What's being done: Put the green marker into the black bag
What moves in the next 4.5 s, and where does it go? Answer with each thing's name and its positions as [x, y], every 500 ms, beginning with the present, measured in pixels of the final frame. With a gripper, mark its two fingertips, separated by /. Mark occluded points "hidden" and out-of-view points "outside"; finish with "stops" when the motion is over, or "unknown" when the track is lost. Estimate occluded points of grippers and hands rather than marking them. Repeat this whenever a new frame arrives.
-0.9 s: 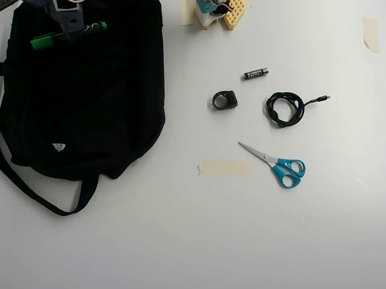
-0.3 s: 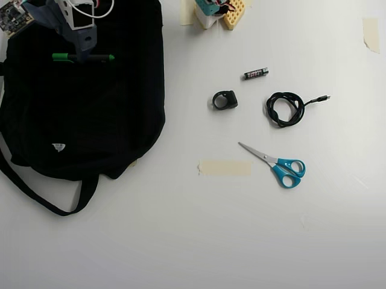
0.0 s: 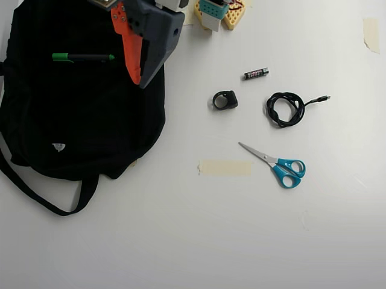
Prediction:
gripper: [132, 96]/[132, 96] [181, 85]/[181, 85] [196, 73]/[196, 73] [219, 93]/[219, 93] [218, 88]/[218, 88] [218, 88]/[218, 88] [218, 78]/[218, 78] [219, 73]/[218, 73] stops

